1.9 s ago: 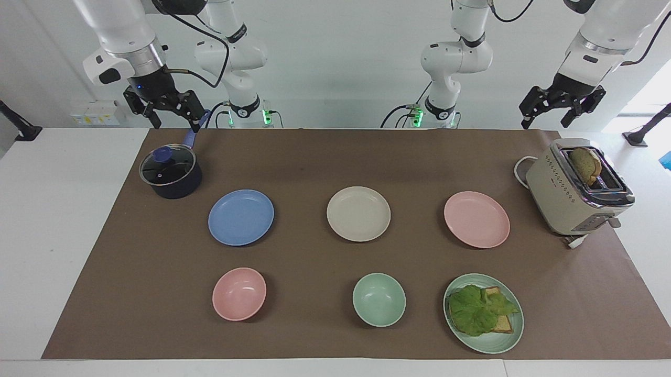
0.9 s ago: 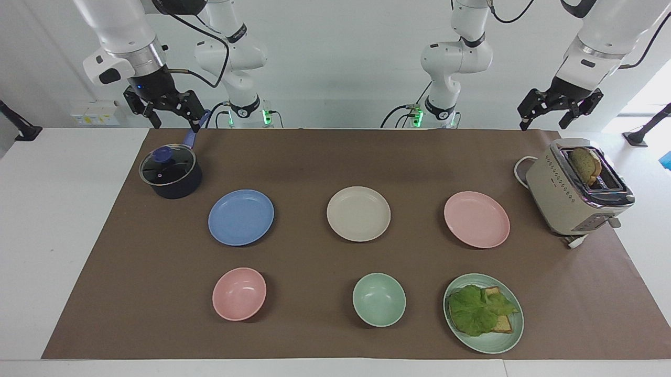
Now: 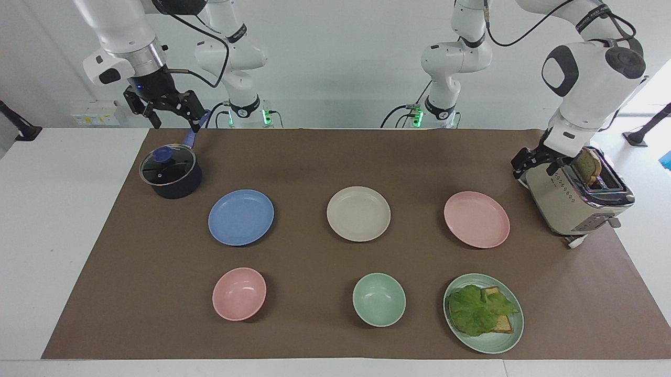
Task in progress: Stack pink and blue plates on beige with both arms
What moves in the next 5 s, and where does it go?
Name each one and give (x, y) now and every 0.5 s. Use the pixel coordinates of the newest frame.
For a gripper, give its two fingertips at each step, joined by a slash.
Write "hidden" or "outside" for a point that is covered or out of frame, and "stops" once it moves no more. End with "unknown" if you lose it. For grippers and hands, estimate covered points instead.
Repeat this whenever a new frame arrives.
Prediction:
pink plate: (477, 219) (477, 219) (477, 219) (477, 219) (477, 219) (471, 215) (474, 206) (465, 201) (414, 203) (374, 200) (365, 207)
robot's left gripper: (519, 177)/(550, 173) (506, 202)/(535, 199) (496, 211)/(523, 207) (492, 213)/(517, 209) (496, 212)/(504, 211) (499, 207)/(500, 207) (503, 198)/(505, 197) (494, 191)/(495, 190) (447, 191)/(448, 191) (403, 191)/(404, 190) (392, 197)/(393, 197)

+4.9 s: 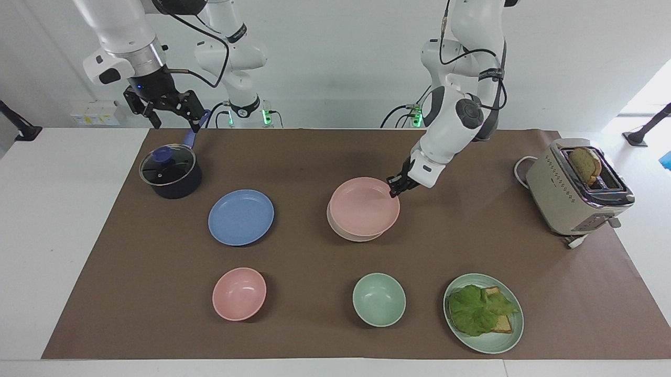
robot's left gripper: (393, 196)/(394, 196) (389, 200)/(390, 200) (386, 199)/(387, 198) (379, 200)/(397, 196) (399, 200)/(425, 196) (472, 191)/(501, 187) (504, 188)/(537, 185) (516, 170)/(552, 167) (519, 149)/(557, 147) (525, 149)/(562, 146) (526, 149)/(563, 146)
robot's right gripper: (160, 126)/(196, 130) (160, 126)/(196, 130) (160, 126)/(196, 130) (161, 125)/(195, 128) (158, 125)/(193, 127) (155, 126)/(191, 128) (155, 126)/(191, 128) (154, 131)/(190, 133) (172, 172)/(204, 174) (183, 202)/(213, 203) (195, 217)/(221, 218)

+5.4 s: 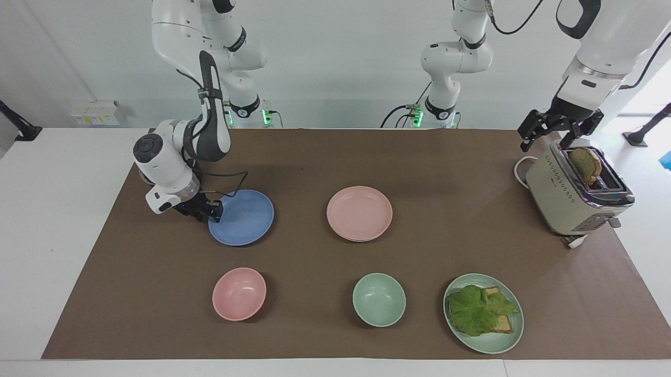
blue plate: (241, 217) (239, 219) (236, 220) (264, 202) (301, 205) (334, 210) (358, 213) stops
robot's right gripper: (201, 219)/(218, 220) (208, 218)/(211, 218) (201, 211)/(203, 211) (227, 199)/(228, 199) (283, 201)/(284, 201) (323, 208)/(324, 208) (333, 209)/(335, 209) (331, 208)/(332, 208) (324, 210)/(335, 210) (312, 207)/(340, 207) (270, 204)/(301, 207)

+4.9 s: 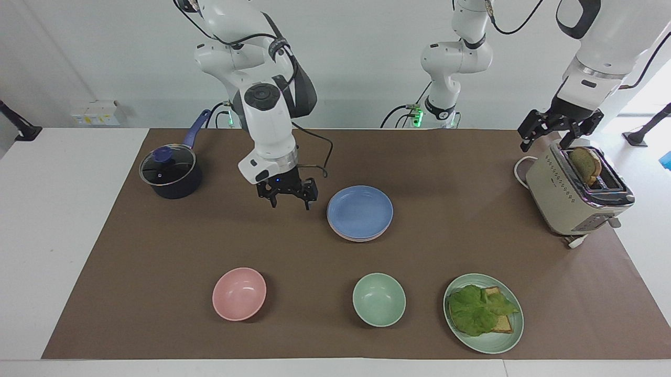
robot's right gripper: (275, 205)/(306, 207) (234, 189)/(267, 194) (216, 151)/(250, 158) (178, 122)/(215, 128) (148, 120)/(186, 124) (161, 120)/(198, 122) stops

